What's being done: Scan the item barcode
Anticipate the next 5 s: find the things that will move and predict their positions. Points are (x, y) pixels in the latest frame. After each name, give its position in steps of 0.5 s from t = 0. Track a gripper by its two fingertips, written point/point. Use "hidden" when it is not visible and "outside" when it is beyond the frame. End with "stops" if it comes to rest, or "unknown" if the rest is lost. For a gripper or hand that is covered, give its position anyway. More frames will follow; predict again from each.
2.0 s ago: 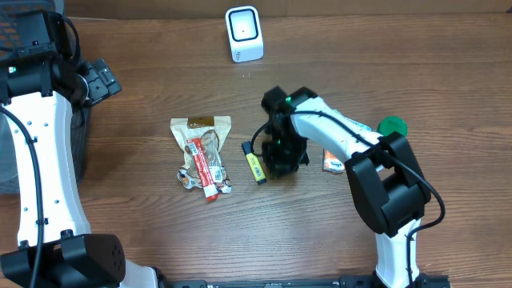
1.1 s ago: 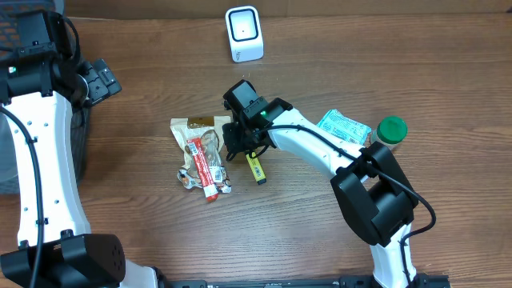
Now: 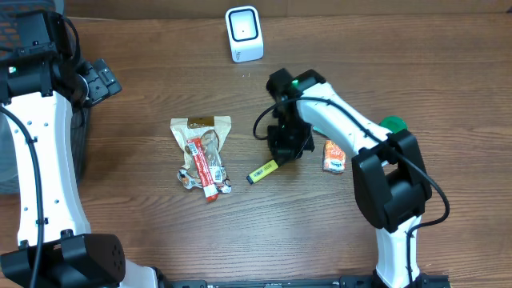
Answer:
yellow highlighter: (266, 169) (267, 166) (268, 163) (269, 161) (270, 160) (271, 157) hidden hidden hidden hidden hidden
robot's right gripper: (278, 164)/(280, 164) (252, 187)/(257, 186) (246, 157)/(251, 156) (286, 157)/(297, 154) (284, 170)/(294, 166) (278, 169)/(289, 166) (277, 170)/(286, 169) (273, 170)/(278, 169) (270, 172)/(281, 168) (271, 161)/(274, 160) (285, 15)/(288, 13)

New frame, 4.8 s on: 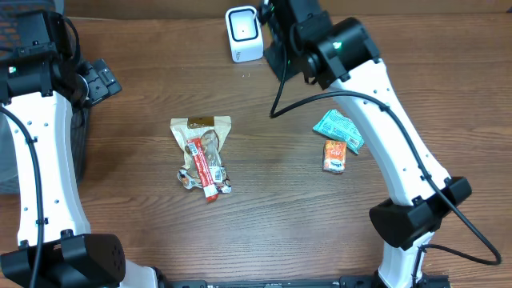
yellow highlighter: hidden hidden (258, 13) (280, 39) (318, 81) (356, 124) (366, 138) stops
robot's right gripper: (282, 52)/(285, 50) (267, 13)/(269, 10) (281, 24)/(282, 22) (269, 29)/(270, 27) (350, 51)/(354, 49) (358, 130)/(361, 129) (342, 131)/(362, 130) (315, 120)/(349, 119) (313, 108)/(347, 106) stops

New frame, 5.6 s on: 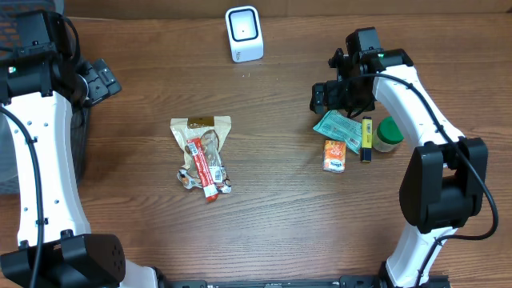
robot's right gripper: (313, 107)/(346, 106) (312, 104)/(346, 103) (300, 99)/(315, 103) (240, 159)/(246, 159) (200, 194)/(217, 188) (214, 183)/(219, 181) (210, 189)/(220, 186) stops

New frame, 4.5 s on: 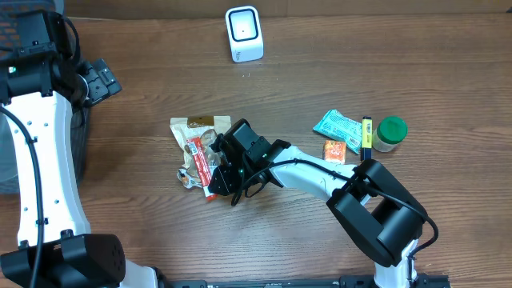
red stick sachet: (202, 169) (203, 169) (205, 170) (212, 170) (221, 165) (226, 162) (223, 160) (220, 158) (216, 151) (211, 140) (208, 132)
robot's left gripper: (64, 111)/(106, 87) (64, 111)/(106, 87) (64, 111)/(106, 87) (64, 111)/(106, 87) (64, 111)/(106, 87) (64, 111)/(106, 87) (64, 110)/(106, 87) (121, 99)/(146, 85) (183, 108)/(204, 106) (196, 109)/(211, 108) (204, 108)/(205, 108)
robot's right gripper: (211, 190)/(218, 187) (210, 189)/(217, 187) (211, 190)/(215, 189) (222, 192)/(222, 192) (232, 186)/(232, 186) (239, 184)/(239, 184) (237, 186)/(237, 186) (230, 190)/(230, 190) (225, 173)/(225, 173) (217, 162)/(217, 162) (215, 158)/(215, 158)

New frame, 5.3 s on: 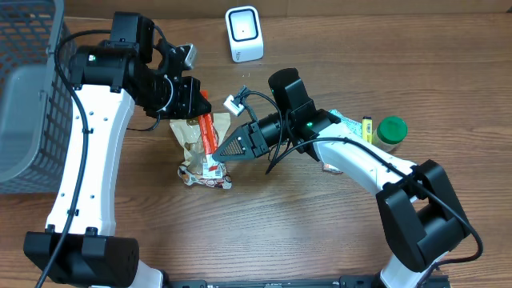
red stick sachet: (207, 130) (236, 139) (254, 145) stops
robot's left gripper: (204, 109)/(205, 109) (210, 109)/(210, 109) (194, 111)/(194, 111) (172, 114)/(194, 110) (152, 114)/(192, 106) (141, 109)/(181, 98) (132, 110)/(172, 98) (137, 121)/(174, 109) (130, 122)/(167, 109) (130, 124)/(168, 111) (106, 120)/(143, 102)
robot's right gripper: (215, 158)/(215, 157) (223, 148)/(223, 146) (240, 153)/(248, 153) (257, 158)/(268, 155) (271, 158)/(281, 154) (268, 158)/(277, 155) (267, 160)/(277, 155) (266, 165)/(277, 158) (262, 160)/(275, 152) (270, 158)/(270, 157) (269, 160)/(269, 160)

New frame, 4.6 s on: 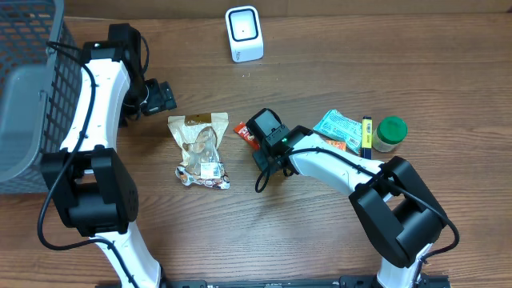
red stick sachet: (255, 145) (254, 146) (254, 133) (256, 141) (256, 141) (256, 141) (267, 138) (278, 122) (281, 80) (276, 29) (261, 14)
robot's left gripper: (130, 124)/(167, 111) (104, 118)/(141, 100) stops
robot's right gripper: (271, 158)/(271, 158) (268, 161)/(268, 161) (268, 151)/(268, 151) (269, 159)/(269, 159) (269, 159)/(269, 159) (269, 160)/(269, 160) (282, 154)/(282, 154) (290, 139)/(290, 139) (293, 123)/(293, 123) (292, 32)/(292, 32) (276, 39)/(276, 39)

